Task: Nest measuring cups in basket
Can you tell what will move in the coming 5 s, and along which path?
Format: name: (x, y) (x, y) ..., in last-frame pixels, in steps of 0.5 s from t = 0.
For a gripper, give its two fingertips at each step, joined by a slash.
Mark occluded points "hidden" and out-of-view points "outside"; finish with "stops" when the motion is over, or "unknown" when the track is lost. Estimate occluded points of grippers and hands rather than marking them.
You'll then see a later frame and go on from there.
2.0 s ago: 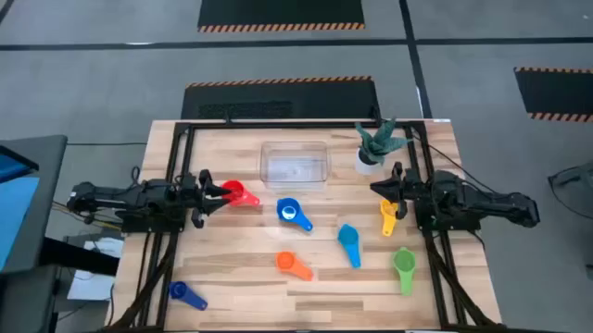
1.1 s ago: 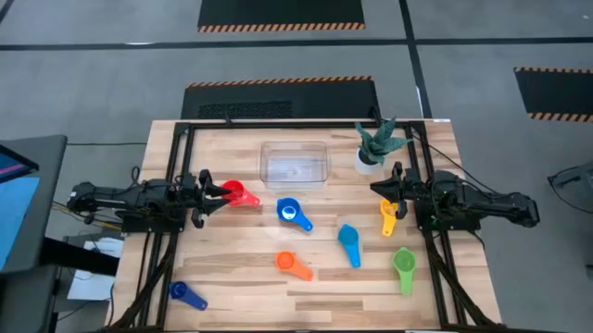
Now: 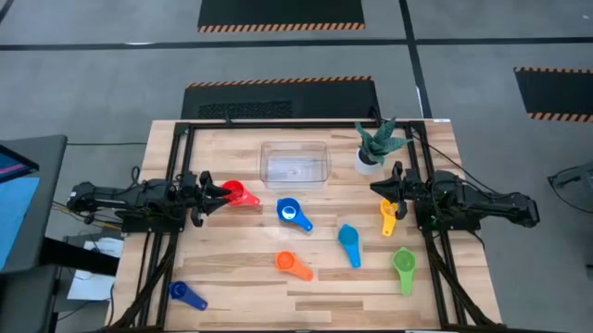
robot's left gripper: (233, 194)/(232, 200) (227, 172)/(228, 175) (223, 166)/(225, 168) (188, 141)/(186, 146) (202, 132)/(205, 139) (233, 143)/(238, 152) (240, 160)/(244, 169) (231, 161)/(235, 169) (234, 167)/(237, 176) (227, 174)/(228, 182) (229, 173)/(228, 181)
robot's right gripper: (370, 188)/(370, 185) (373, 187)/(373, 184) (376, 184)/(375, 182) (428, 150)/(426, 147) (397, 137)/(397, 134) (362, 154)/(363, 151) (347, 205)/(347, 202) (340, 234)/(340, 231) (340, 246)/(341, 244) (331, 237)/(332, 235) (323, 227)/(324, 225)

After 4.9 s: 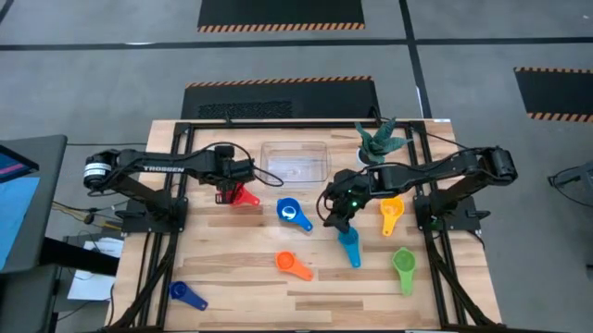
red measuring cup: (239, 194) (240, 196) (242, 199) (243, 201) (242, 202) (241, 203) (244, 197) (256, 172) (283, 163) (290, 165) (292, 170)
robot's left gripper: (230, 171)/(230, 179) (232, 179)/(231, 187) (238, 179)/(237, 187) (233, 183)/(234, 191) (233, 185)/(235, 193) (234, 192)/(235, 194) (245, 183)/(245, 183) (264, 151)/(264, 151) (295, 144)/(295, 144) (302, 151)/(302, 151) (307, 160)/(307, 160)
robot's right gripper: (325, 227)/(325, 225) (320, 227)/(321, 224) (320, 226)/(321, 224) (320, 224)/(320, 222) (320, 226)/(321, 223) (320, 226)/(321, 224) (320, 227)/(321, 225) (326, 232)/(326, 230) (351, 237)/(350, 235) (370, 247)/(368, 244) (374, 248)/(372, 245)

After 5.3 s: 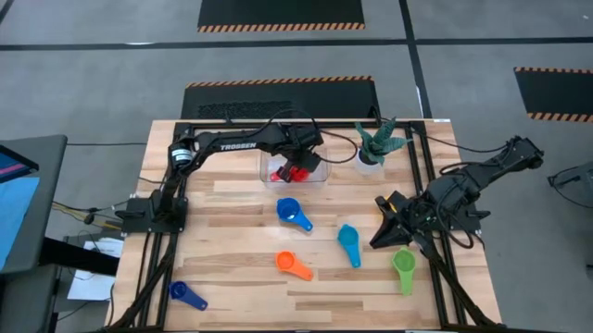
robot's left gripper: (306, 162)/(306, 162) (305, 152)/(302, 158) (287, 149)/(287, 158) (262, 174)/(262, 182) (287, 155)/(285, 162) (293, 153)/(293, 153) (293, 159)/(293, 159) (284, 157)/(284, 157) (283, 156)/(283, 156) (279, 164)/(279, 164) (282, 159)/(282, 159)

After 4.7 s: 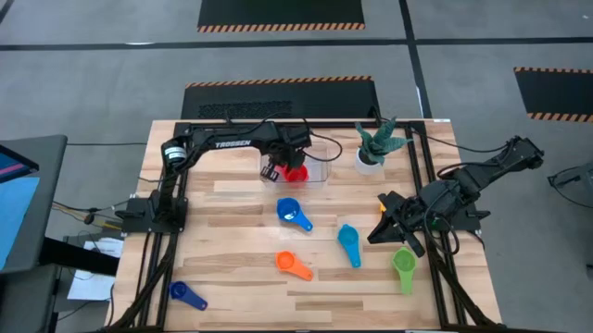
glossy blue measuring cup: (293, 213) (293, 213) (293, 213) (293, 213) (293, 213) (293, 213) (293, 213) (290, 212) (287, 212) (278, 212) hidden
robot's left gripper: (283, 158)/(283, 158) (283, 158)/(283, 158) (283, 159)/(283, 159) (281, 164)/(281, 164) (280, 168)/(280, 168) (276, 208)/(276, 208) (328, 218)/(328, 218) (287, 223)/(287, 223) (318, 224)/(318, 224) (289, 227)/(289, 227) (285, 224)/(285, 224)

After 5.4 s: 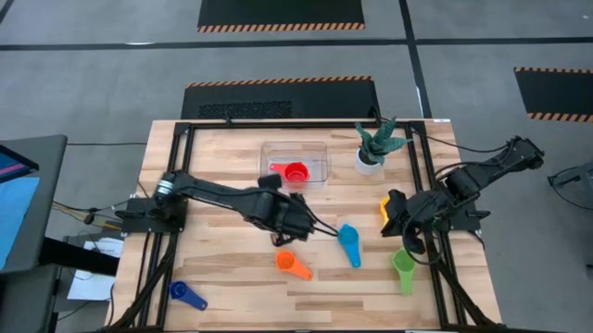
glossy blue measuring cup: hidden (277, 215) (277, 215) (277, 214) (277, 214) hidden (297, 162) hidden hidden (291, 168) (291, 172)
robot's left gripper: (281, 205)/(281, 205) (260, 214)/(260, 214) (274, 210)/(275, 217) (281, 220)/(280, 231) (282, 224)/(281, 234) (300, 218)/(300, 218) (301, 163)/(301, 163) (301, 178)/(301, 178) stops
robot's right gripper: (384, 238)/(383, 234) (382, 233)/(381, 229) (374, 223)/(374, 220) (376, 224)/(376, 220) (376, 224)/(376, 220) (377, 225)/(377, 221) (377, 225)/(377, 221) (377, 225)/(377, 221) (377, 225)/(377, 222) (378, 227)/(377, 223) (381, 233)/(381, 230)

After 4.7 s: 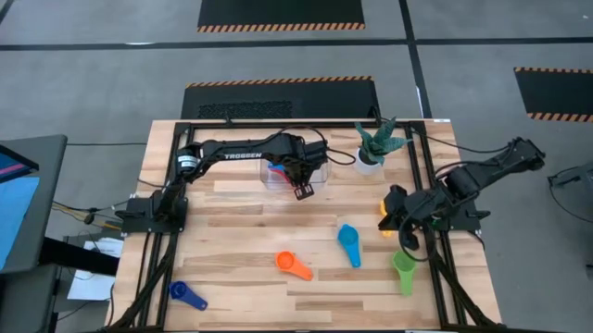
robot's left gripper: (300, 178)/(301, 180) (300, 177)/(302, 181) (311, 179)/(312, 184) (290, 205)/(289, 211) (271, 213)/(272, 218) (249, 202)/(251, 208) (238, 198)/(239, 204) (237, 197)/(238, 203) (238, 191)/(239, 196) (263, 190)/(263, 196) (259, 186)/(260, 192)
robot's right gripper: (380, 231)/(379, 227) (381, 233)/(381, 230) (381, 233)/(380, 229) (390, 231)/(390, 227) (405, 219)/(406, 215) (400, 221)/(401, 218) (401, 226)/(402, 223) (367, 221)/(369, 219) (376, 214)/(378, 212) (383, 224)/(385, 221) (402, 209)/(402, 209)

